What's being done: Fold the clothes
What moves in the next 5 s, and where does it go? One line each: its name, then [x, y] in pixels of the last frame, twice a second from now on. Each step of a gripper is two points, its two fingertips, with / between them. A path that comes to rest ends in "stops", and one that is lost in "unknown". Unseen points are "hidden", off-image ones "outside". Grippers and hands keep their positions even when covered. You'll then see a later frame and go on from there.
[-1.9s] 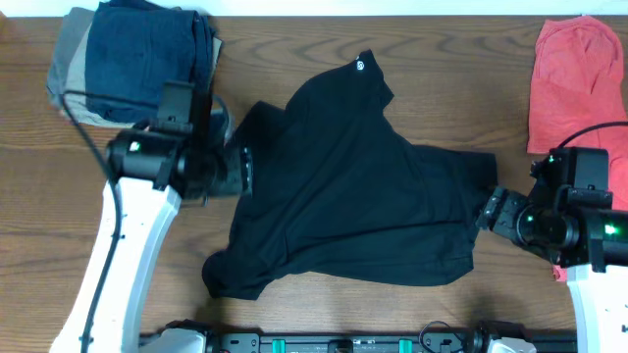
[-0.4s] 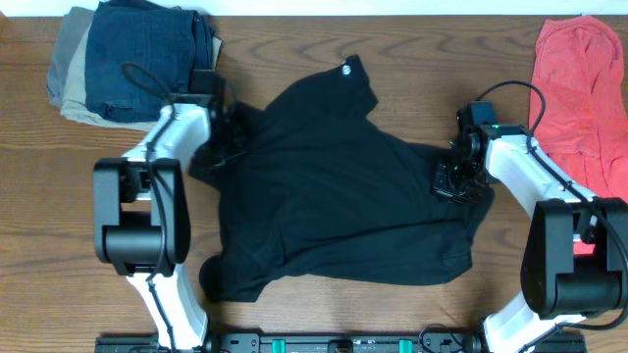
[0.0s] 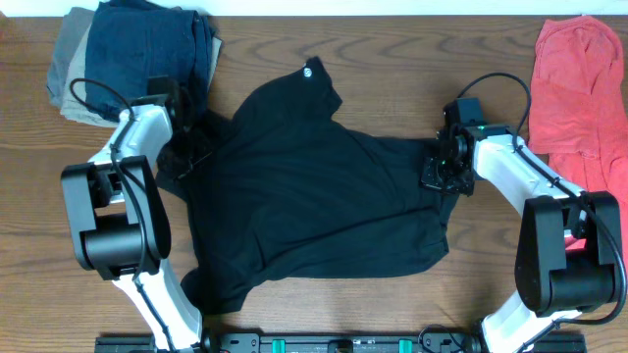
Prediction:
robot's left gripper: [199, 171]/[200, 171] [192, 175]/[192, 175] [191, 177]/[192, 176] [191, 177]/[192, 176] [191, 177]/[192, 176] [191, 177]/[192, 176] [198, 163]/[199, 162] [206, 165]/[206, 165] [185, 186]/[189, 183] [164, 243]/[204, 225] [182, 263]/[220, 244]
robot's right gripper: [430, 187]/[431, 187] [424, 174]/[424, 174] [423, 175]/[428, 176] [421, 170]/[441, 174] [426, 174]/[426, 174] [443, 139]/[443, 139] [442, 103]/[452, 106] [434, 142]/[480, 152] [430, 165]/[478, 174] [425, 166]/[474, 173] [424, 163]/[473, 168]

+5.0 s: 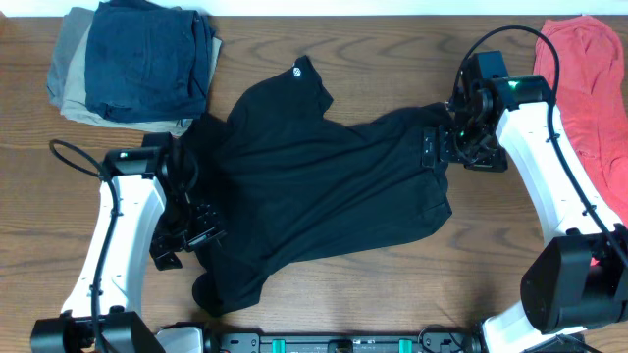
black t-shirt: [297, 187] [297, 187] [297, 187] [297, 187] [297, 187] [297, 187] [297, 187] [299, 186] [303, 182] [313, 168] [318, 166]
robot's left gripper: [182, 263]/[220, 244] [195, 278]/[226, 256] [211, 281]/[213, 279] [206, 292]/[223, 278] [203, 303]/[231, 281] [214, 294]/[222, 287] [217, 294]/[218, 294] [211, 279]/[212, 279] [201, 265]/[202, 264] [196, 211]/[197, 210] [200, 174]/[201, 174]
robot's right gripper: [424, 163]/[473, 168] [424, 161]/[472, 166] [422, 172]/[467, 176] [411, 176]/[450, 177] [411, 170]/[443, 169] [409, 177]/[430, 176] [426, 187]/[426, 187] [467, 196]/[467, 196] [485, 210]/[485, 210] [486, 203]/[486, 203] [481, 222]/[481, 222]

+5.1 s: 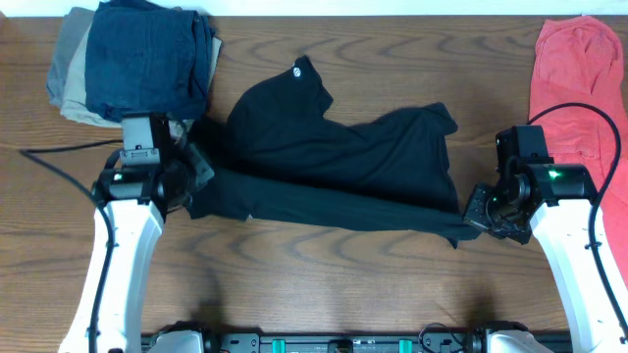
black t-shirt: [319, 166] [316, 163] [316, 163] [316, 163] [316, 163] [316, 163] [316, 163] [322, 163] [333, 167] [337, 173] [326, 178]
robot's left gripper: [201, 168]/[202, 167] [205, 156]/[206, 156] [195, 165]/[221, 146] [183, 183]/[217, 161] [230, 211]/[231, 211] [237, 208]/[238, 208] [221, 203]/[222, 203] [201, 199]/[202, 198] [190, 201]/[191, 201] [234, 165]/[235, 164] [244, 175]/[245, 174]
robot's right gripper: [482, 223]/[482, 223] [481, 185]/[481, 185] [453, 171]/[494, 191] [440, 182]/[482, 197] [429, 192]/[429, 192] [421, 207]/[421, 207] [424, 208]/[424, 208] [441, 210]/[441, 210] [468, 220]/[468, 220] stops

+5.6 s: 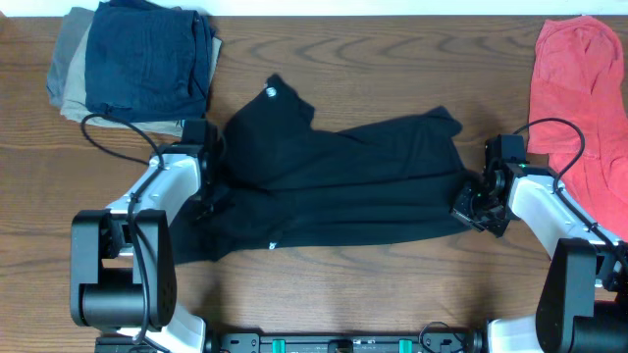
robot's left gripper: [199, 209]/[200, 209] [180, 200]/[184, 197] [187, 218]/[224, 198] [211, 213]/[242, 205] [227, 208]/[249, 205] [237, 199]/[239, 199] [226, 184]/[227, 184] [205, 182]/[232, 175] [204, 187]/[232, 180] stops
robot's right gripper: [464, 220]/[464, 220] [469, 217]/[469, 217] [447, 188]/[478, 203] [445, 188]/[476, 202] [444, 186]/[476, 200] [445, 186]/[476, 200] [463, 170]/[463, 170] [448, 181]/[479, 193] [444, 209]/[475, 222] [446, 206]/[465, 215] [454, 209]/[454, 209]

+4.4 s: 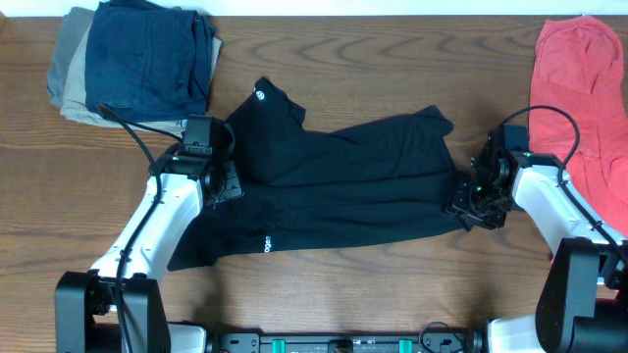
robot's right gripper: [446, 208]/[466, 217] [453, 210]/[455, 210] [455, 207]/[455, 207] [457, 187]/[458, 188] [453, 203]/[471, 210] [454, 209]/[469, 214] [460, 210]/[460, 210] [464, 190]/[464, 190] [464, 199]/[464, 199] [468, 221]/[468, 221] [459, 214]/[494, 230]

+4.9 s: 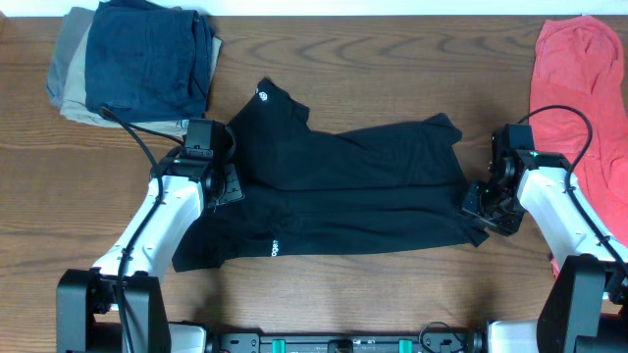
robot's left gripper: [205, 194]/[232, 187] [205, 194]/[232, 187] [205, 194]/[232, 187] [205, 194]/[232, 187] [205, 194]/[232, 187] [205, 194]/[232, 187] [205, 194]/[232, 187] [205, 194]/[232, 187] [201, 138]/[243, 130] [224, 71]/[265, 71] [232, 93]/[268, 95]
robot's right gripper: [464, 214]/[489, 226] [444, 213]/[475, 226] [422, 222]/[453, 222] [427, 217]/[460, 210] [441, 209]/[451, 207] [450, 208]/[465, 205] [462, 194]/[483, 192] [465, 183]/[480, 184] [438, 131]/[486, 137] [427, 164]/[472, 169] [425, 177]/[470, 182]

